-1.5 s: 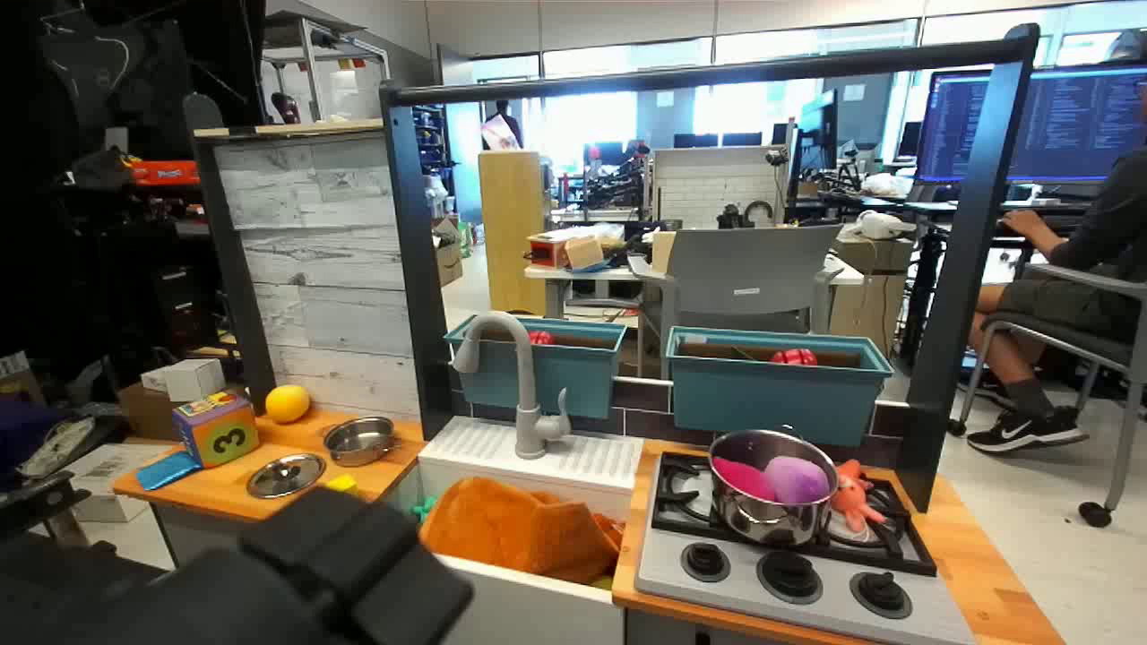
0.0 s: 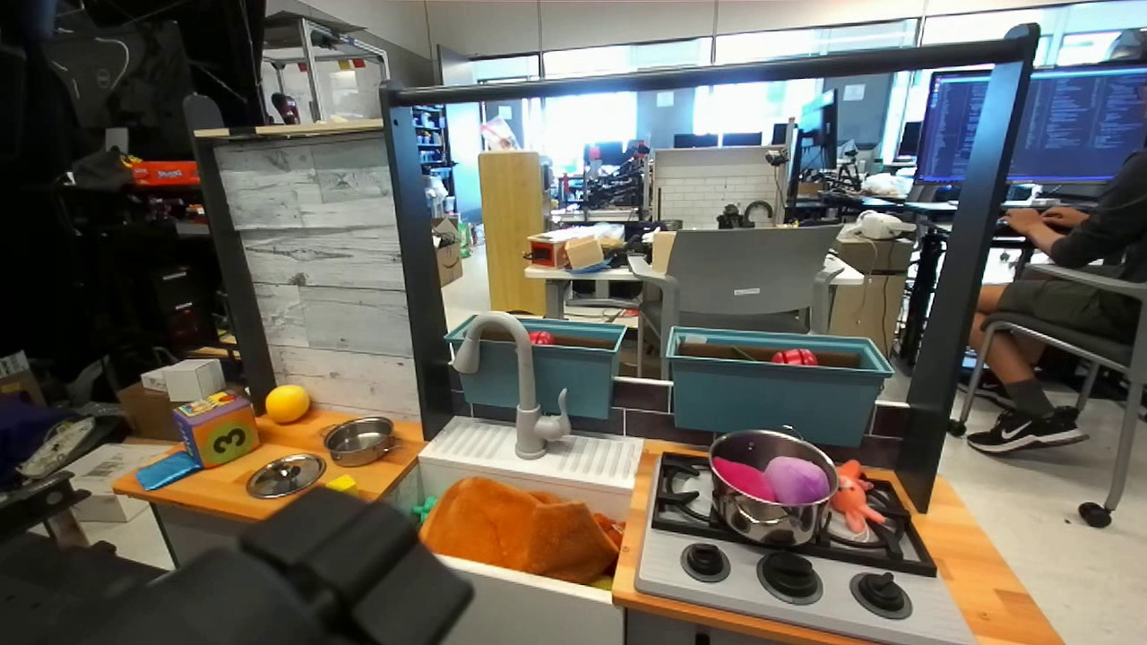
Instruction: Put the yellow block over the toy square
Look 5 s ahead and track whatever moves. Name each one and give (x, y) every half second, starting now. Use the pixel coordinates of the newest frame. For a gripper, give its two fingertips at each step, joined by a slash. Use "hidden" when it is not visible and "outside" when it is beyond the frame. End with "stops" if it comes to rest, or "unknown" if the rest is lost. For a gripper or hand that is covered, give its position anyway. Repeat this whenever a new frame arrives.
small yellow block: (341, 487) (341, 487) (341, 487) (341, 487) (341, 487) (341, 487) (341, 487) (338, 487) (314, 463) (241, 372) (151, 297)
gripper: outside (71, 395)/(93, 363) (218, 488)/(256, 454) (293, 471)/(333, 435) (318, 485)/(359, 445) (324, 512)/(372, 472) (304, 521)/(346, 492) (335, 496)/(336, 495) (300, 498)/(302, 497) (235, 395)/(236, 394) (130, 306)/(131, 305)

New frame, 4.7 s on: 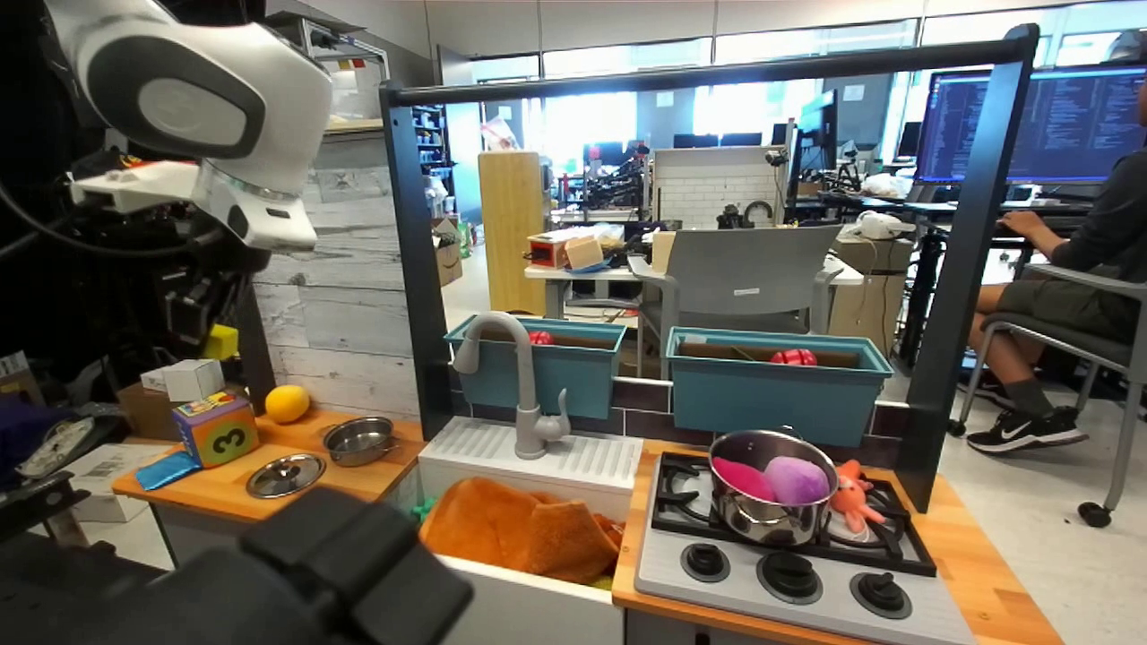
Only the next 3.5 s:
small yellow block: (217, 342) (163, 306) (183, 331) (185, 352) (197, 366) (209, 380) (212, 390) (210, 398)
gripper: (200, 353)/(200, 352) (123, 306)/(124, 305) (185, 348)/(185, 348) (149, 359)/(150, 358) (161, 380)/(161, 379) (199, 392)/(199, 391) (204, 402)/(205, 401) (193, 413)/(210, 386)

